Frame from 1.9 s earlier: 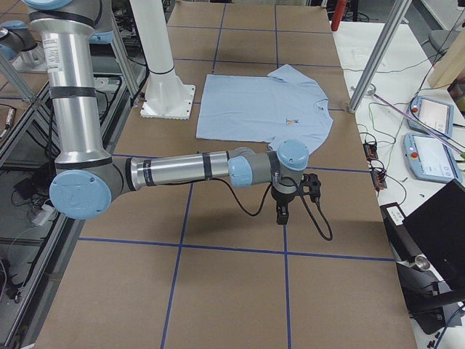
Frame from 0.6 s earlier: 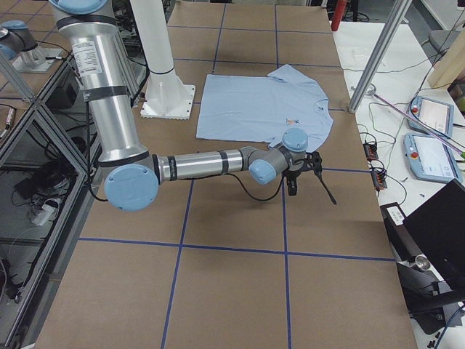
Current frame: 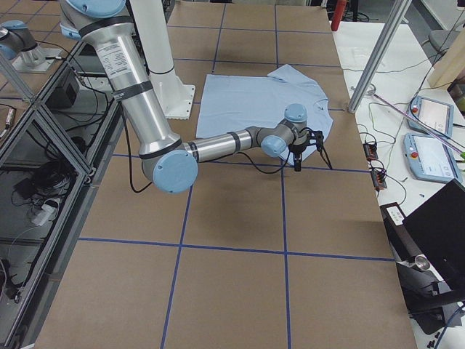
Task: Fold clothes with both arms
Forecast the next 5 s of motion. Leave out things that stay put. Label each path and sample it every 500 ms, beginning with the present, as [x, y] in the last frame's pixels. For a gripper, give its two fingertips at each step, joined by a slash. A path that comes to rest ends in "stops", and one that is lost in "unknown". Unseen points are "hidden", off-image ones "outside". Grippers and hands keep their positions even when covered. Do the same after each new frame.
robot's left gripper: outside outside outside outside outside outside outside/[269, 2] [275, 21]/[273, 25] [285, 42]/[286, 47] [286, 57]/[288, 62] [286, 62]/[288, 66]
robot's right gripper: [299, 155]/[299, 170] [298, 156]/[298, 169] [296, 161]/[296, 168] [296, 160]/[296, 160] [294, 128]/[294, 128] [297, 114]/[297, 114] [298, 100]/[296, 108] [294, 96]/[289, 110] [290, 97]/[285, 112] [288, 99]/[283, 114] [288, 102]/[283, 117]

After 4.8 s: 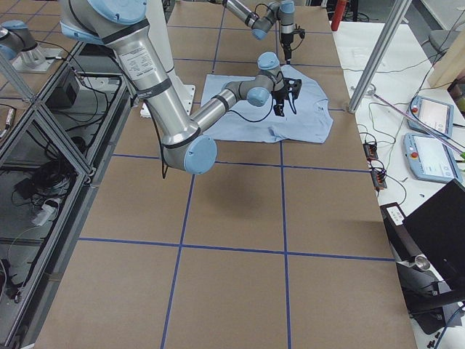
robot's left gripper: [286, 61]/[288, 65] [287, 64]/[288, 67] [287, 65]/[288, 67] [287, 66]/[287, 67] [289, 66]/[289, 66] [286, 80]/[286, 80] [290, 87]/[290, 87] [288, 80]/[291, 80] [269, 70]/[274, 70] [250, 65]/[253, 65] [247, 65]/[250, 64]
robot's right gripper: [288, 101]/[283, 116] [289, 102]/[284, 117] [288, 102]/[283, 118] [288, 101]/[283, 117] [286, 102]/[281, 117] [284, 103]/[279, 119] [284, 103]/[279, 119] [284, 102]/[279, 118] [263, 107]/[258, 122] [227, 112]/[219, 124] [211, 121]/[202, 133]

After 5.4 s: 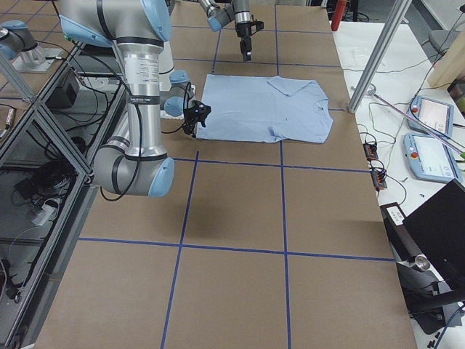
robot's left gripper: [246, 63]/[249, 62] [245, 63]/[248, 62] [245, 63]/[248, 62] [224, 71]/[228, 71] [212, 75]/[216, 78] [208, 75]/[212, 79] [208, 75]/[212, 79] [209, 77]/[211, 78] [209, 76]/[209, 76] [204, 71]/[204, 71] [220, 66]/[220, 66]
robot's right gripper: [204, 128]/[195, 137] [201, 132]/[194, 139] [199, 135]/[199, 135] [200, 131]/[200, 131] [200, 129]/[200, 129] [201, 127]/[200, 127] [201, 126]/[201, 126] [201, 125]/[201, 125] [202, 121]/[201, 121] [201, 118]/[200, 118] [219, 115]/[219, 115]

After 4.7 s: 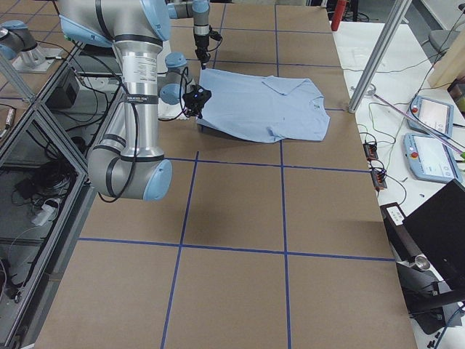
light blue T-shirt: [262, 107] [273, 108] [282, 108] [290, 108] [291, 108] [291, 108] [291, 108] [291, 108] [291, 108] [290, 109] [288, 110]
robot's left gripper: [205, 69]/[205, 69] [234, 64]/[234, 64] [271, 59]/[272, 59] [293, 60]/[293, 60] [301, 68]/[301, 68] [303, 69]/[304, 71] [300, 66]/[304, 69] [297, 64]/[301, 67] [295, 62]/[299, 64] stops
robot's right gripper: [203, 117]/[203, 117] [234, 115]/[234, 115] [280, 118]/[280, 119] [309, 122]/[309, 123] [315, 128]/[315, 129] [316, 128]/[315, 129] [306, 122]/[303, 126] [271, 129]/[266, 136] [264, 137]/[259, 143] [268, 138]/[264, 142] [268, 138]/[267, 138]

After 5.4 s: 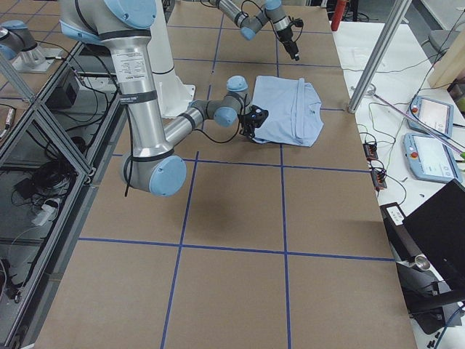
light blue T-shirt: [286, 111] [260, 119] [234, 126] [227, 128] [226, 128] [225, 129] [225, 129] [226, 128] [232, 123] [239, 119] [249, 115]
robot's left gripper: [294, 60]/[297, 61] [286, 57]/[289, 58] [273, 60]/[276, 61] [257, 70]/[262, 71] [241, 80]/[247, 83] [234, 86]/[239, 90] [232, 90]/[236, 93] [233, 91]/[235, 93] [241, 87]/[242, 87] [265, 75]/[265, 75] [296, 79]/[296, 79]
robot's right gripper: [253, 137]/[253, 137] [210, 134]/[210, 134] [177, 123]/[176, 124] [175, 118]/[169, 125] [208, 120]/[198, 133] [232, 120]/[223, 134] [235, 121]/[227, 135] [234, 121]/[226, 135] [234, 121]/[226, 135] [237, 118]/[229, 132] [239, 110]/[232, 126]

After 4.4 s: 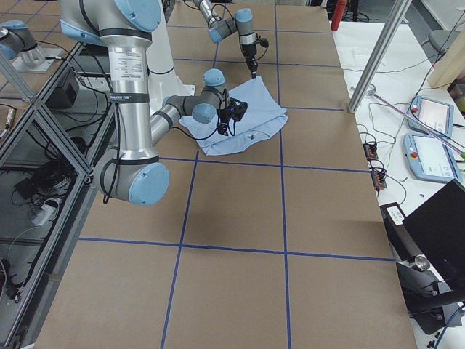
light blue T-shirt: [237, 119] [247, 116] [257, 112] [267, 108] stops
robot's left gripper: [260, 76]/[260, 76] [291, 78]/[291, 78] [305, 82]/[305, 83] [291, 72]/[294, 73] stops
robot's right gripper: [236, 119]/[228, 134] [239, 111]/[232, 126] [242, 106]/[235, 122] [244, 99]/[237, 113] [231, 98]/[231, 109] [226, 103]/[228, 109] [224, 104]/[226, 110] [225, 108]/[225, 108] [225, 113]/[225, 113] [222, 123]/[222, 123] [218, 123]/[219, 127]

